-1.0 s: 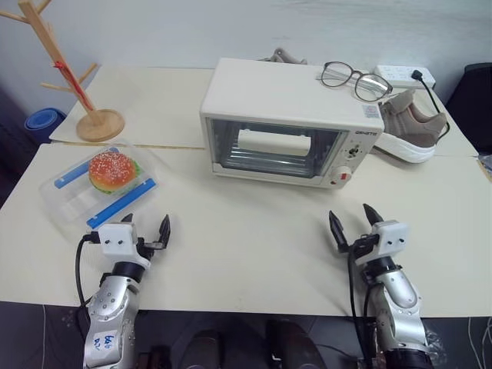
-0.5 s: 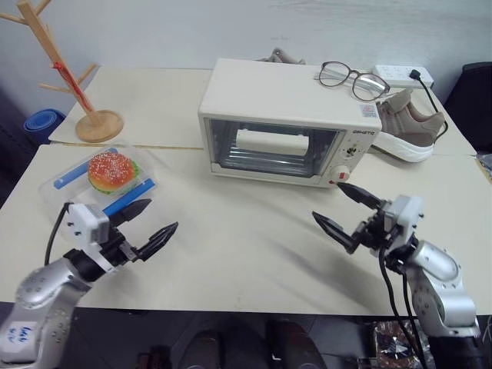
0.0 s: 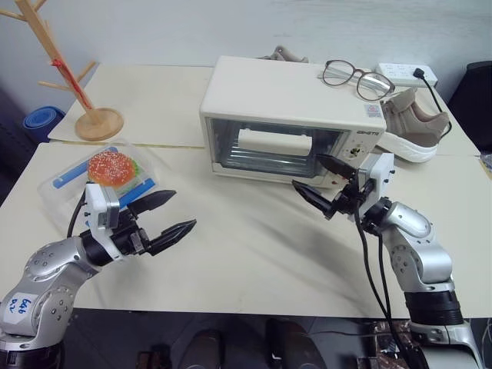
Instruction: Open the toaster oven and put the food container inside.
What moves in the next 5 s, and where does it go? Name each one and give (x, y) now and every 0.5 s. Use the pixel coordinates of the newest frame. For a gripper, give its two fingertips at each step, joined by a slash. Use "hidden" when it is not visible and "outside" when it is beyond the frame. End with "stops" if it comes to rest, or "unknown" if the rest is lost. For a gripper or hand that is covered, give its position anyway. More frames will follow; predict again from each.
glass toaster oven door with white handle: (272, 150) (269, 176) (270, 195) (268, 209) stops
clear food container with blue clips: (101, 188) (101, 188) (101, 188) (101, 188) (101, 188) (101, 188) (101, 188) (96, 194) (158, 196) (248, 188) (267, 191)
sesame toy hamburger: (113, 171) (113, 171) (113, 171) (113, 171) (113, 171) (113, 171) (113, 171) (112, 183) (173, 193) (253, 187) (278, 192)
left gripper: (176, 191)/(197, 220) (179, 175)/(198, 198) (203, 182)/(212, 192) (208, 193)/(215, 197) (166, 187)/(189, 204) (13, 238)/(18, 246) (65, 195)/(67, 200) (63, 212)/(65, 215) (112, 191)/(115, 194) (199, 176)/(201, 178) (229, 176)/(231, 179)
right gripper: (292, 181)/(316, 155) (280, 228)/(297, 189) (300, 249)/(317, 212) (325, 263)/(342, 228) (307, 235)/(324, 198) (274, 238)/(284, 194) (280, 240)/(292, 196) (280, 236)/(294, 194) (307, 239)/(324, 201) (317, 248)/(337, 213) (318, 247)/(344, 214)

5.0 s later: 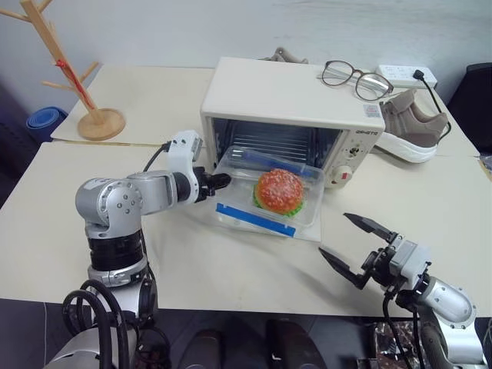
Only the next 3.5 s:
glass toaster oven door with white handle: (264, 210) (264, 210) (264, 210) (264, 210) (264, 210) (264, 204) (264, 177) (271, 149)
clear food container with blue clips: (267, 191) (263, 191) (274, 187) (274, 172) (274, 156) (273, 146) (268, 145) (268, 145)
sesame toy hamburger: (278, 192) (275, 192) (285, 188) (286, 170) (286, 151) (285, 140) (279, 139) (279, 139)
left gripper: (229, 176)/(231, 179) (200, 184)/(204, 189) (226, 214)/(229, 218) (207, 209)/(213, 222) (188, 205)/(197, 226) (167, 199)/(179, 232) (158, 174)/(177, 205) (141, 208)/(162, 238)
right gripper: (318, 247)/(344, 214) (312, 260)/(323, 234) (292, 231)/(295, 229) (309, 220)/(311, 218) (327, 210)/(328, 208) (336, 211)/(337, 208) (314, 188)/(317, 185) (327, 194)/(334, 175)

